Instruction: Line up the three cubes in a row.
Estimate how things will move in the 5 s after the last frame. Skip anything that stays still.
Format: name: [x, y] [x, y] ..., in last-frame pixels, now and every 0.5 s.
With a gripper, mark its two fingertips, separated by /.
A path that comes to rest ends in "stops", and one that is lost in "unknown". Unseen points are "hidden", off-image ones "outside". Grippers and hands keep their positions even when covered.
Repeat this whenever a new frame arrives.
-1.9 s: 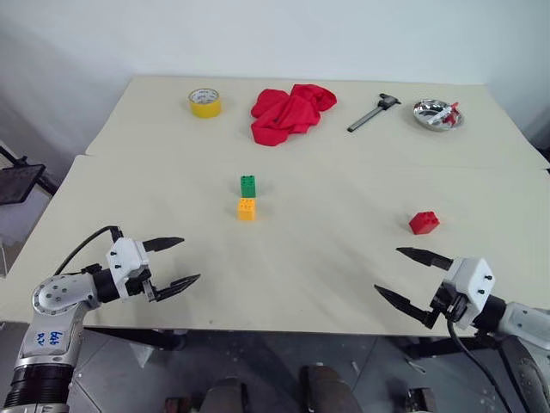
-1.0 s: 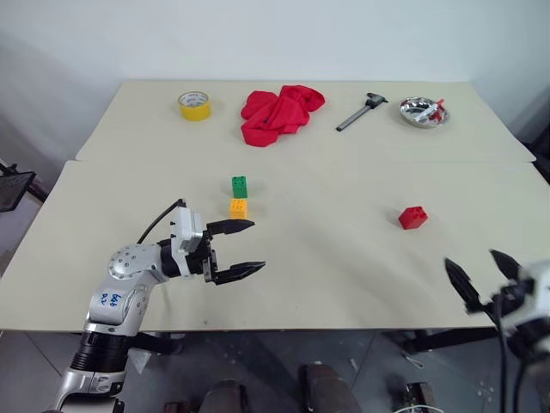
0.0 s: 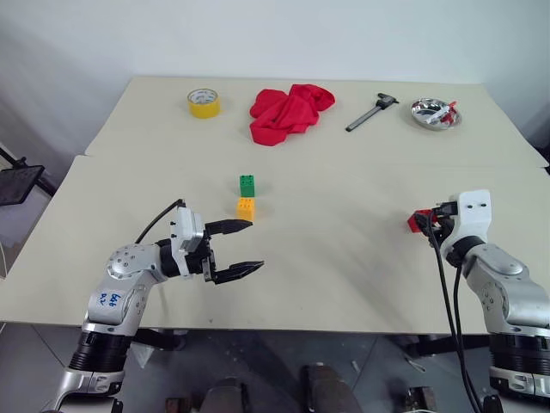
red cube: [422, 221] [356, 247] [352, 259] [349, 254] [353, 254] [353, 254] [357, 254] stops
green cube: [247, 186] [247, 186] [247, 186] [247, 186] [253, 186] [252, 186] [257, 186] [256, 181] [247, 174] [255, 180] [263, 185]
yellow cube: [246, 208] [247, 209] [246, 208] [246, 208] [251, 209] [251, 209] [256, 208] stops
left gripper: [253, 224]/[264, 262] [250, 224]/[262, 263] [244, 229]/[255, 268] [226, 225]/[242, 262] [160, 235]/[188, 254] [186, 198]/[217, 212] [236, 179]/[263, 182] [249, 174]/[264, 176] [242, 165]/[252, 169] [243, 163]/[264, 171] [245, 162]/[273, 174]
right gripper: [431, 213]/[415, 216] [353, 233]/[351, 250] [349, 246]/[352, 265] [348, 220]/[350, 255] [370, 213]/[358, 253] [390, 213]/[366, 248] [384, 208]/[360, 246] [383, 206]/[357, 243] [385, 206]/[358, 242] [386, 210]/[361, 244] [387, 211]/[362, 245]

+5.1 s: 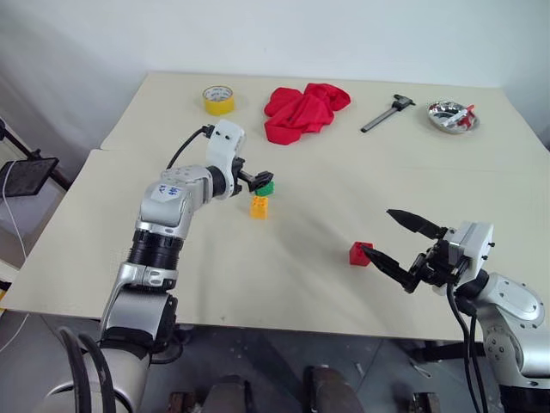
green cube: [264, 185] [267, 185] [267, 184] [271, 184] [276, 183] [247, 156] [215, 223] [218, 250] [220, 250] [220, 250] [198, 253]
yellow cube: [260, 206] [263, 207] [261, 207] [260, 206] [255, 204] [248, 206] [247, 206] [250, 206] [252, 206] stops
left gripper: [245, 161]/[273, 175] [235, 167]/[255, 182] [255, 171]/[276, 192] [265, 175]/[280, 191] [269, 179]/[277, 186] [234, 154]/[240, 164] [201, 213]/[207, 231] [201, 227]/[208, 254] [210, 238]/[212, 250] [212, 245]/[213, 250] [188, 254]/[189, 257]
right gripper: [387, 211]/[362, 245] [387, 202]/[359, 237] [383, 208]/[356, 242] [381, 208]/[353, 242] [381, 206]/[352, 240] [376, 209]/[348, 243] [370, 215]/[345, 250] [366, 224]/[344, 261] [359, 244]/[344, 289] [357, 245]/[343, 292] [350, 243]/[337, 288]

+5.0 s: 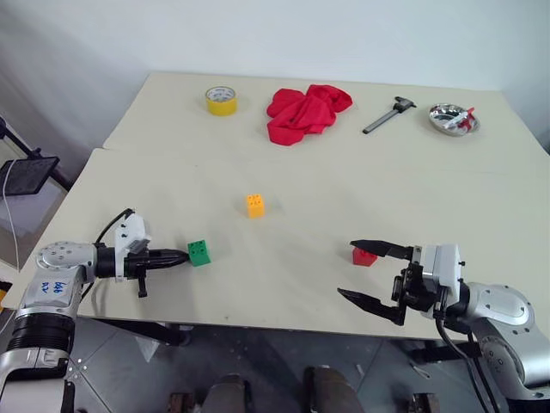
red cube: [364, 255] [364, 255] [364, 254] [375, 257] [371, 256] [375, 256] [369, 255] [371, 256] [378, 258] stops
green cube: [198, 253] [198, 254] [198, 254] [264, 228] [328, 249] [326, 252] [318, 252] [321, 253] stops
yellow cube: [255, 206] [255, 206] [255, 206] [266, 206] [261, 206] [266, 206] [259, 206] [262, 206] [269, 205] [267, 208] [273, 225]
left gripper: [188, 254]/[189, 257] [162, 242]/[170, 271] [187, 245]/[197, 266] [258, 216]/[265, 240] [324, 237]/[326, 257] [322, 242]/[322, 260] [295, 203]/[292, 240] [149, 233]/[170, 256] [220, 203]/[237, 230] [262, 190]/[276, 213] [272, 213]/[275, 227]
right gripper: [350, 243]/[337, 288] [346, 244]/[336, 293] [336, 249]/[328, 300] [368, 250]/[354, 298] [397, 251]/[377, 294] [394, 252]/[374, 295] [378, 243]/[358, 285] [344, 218]/[325, 265] [370, 232]/[350, 275] [370, 237]/[349, 279] [373, 243]/[350, 285]

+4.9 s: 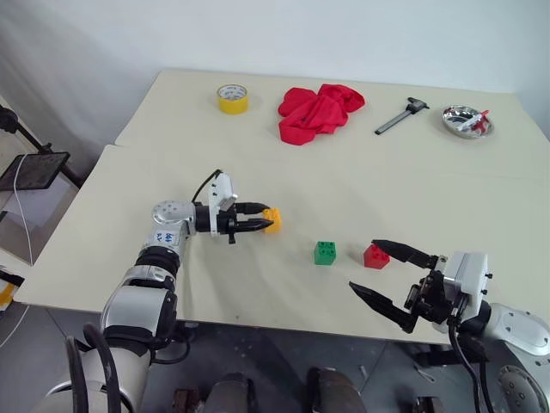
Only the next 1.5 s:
yellow cube: [272, 220] [277, 243] [272, 248] [278, 248]
left gripper: [270, 208]/[274, 222] [278, 230]/[278, 247] [231, 220]/[233, 247] [205, 232]/[207, 262]
right gripper: [371, 241]/[349, 282] [379, 254]/[355, 294] [416, 252]/[398, 293] [421, 243]/[413, 286]

